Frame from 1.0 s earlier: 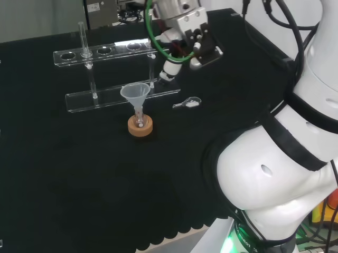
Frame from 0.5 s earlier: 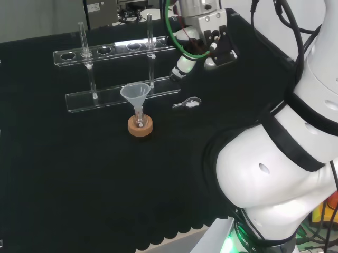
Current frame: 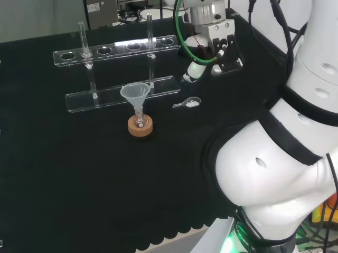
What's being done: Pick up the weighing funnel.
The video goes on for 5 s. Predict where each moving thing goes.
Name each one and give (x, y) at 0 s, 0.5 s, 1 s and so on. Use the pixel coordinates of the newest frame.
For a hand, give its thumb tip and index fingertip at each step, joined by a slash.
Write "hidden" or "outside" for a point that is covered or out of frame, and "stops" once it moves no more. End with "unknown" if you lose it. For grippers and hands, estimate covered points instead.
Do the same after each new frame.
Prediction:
five-fingered robot hand: (185, 83)/(181, 55) (190, 90)/(186, 64) (192, 92)/(187, 68) (193, 96)/(188, 72) (193, 100)/(188, 77) (193, 104)/(189, 82) (193, 108)/(189, 87) (192, 112)/(189, 93) stops

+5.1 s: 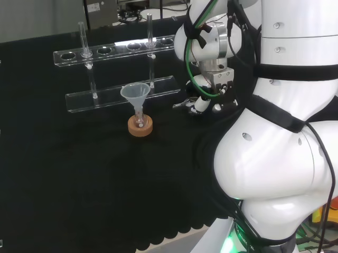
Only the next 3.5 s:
clear glass weighing funnel: (188, 103) (187, 103) (187, 103) (187, 102) (190, 100) (193, 95) (193, 89) (193, 82)
five-fingered robot hand: (192, 114)/(189, 95) (192, 114)/(189, 96) (191, 113)/(190, 98) (189, 111)/(190, 98) (192, 107)/(193, 94) (195, 103)/(196, 90) (196, 97)/(197, 83) (196, 91)/(198, 76)

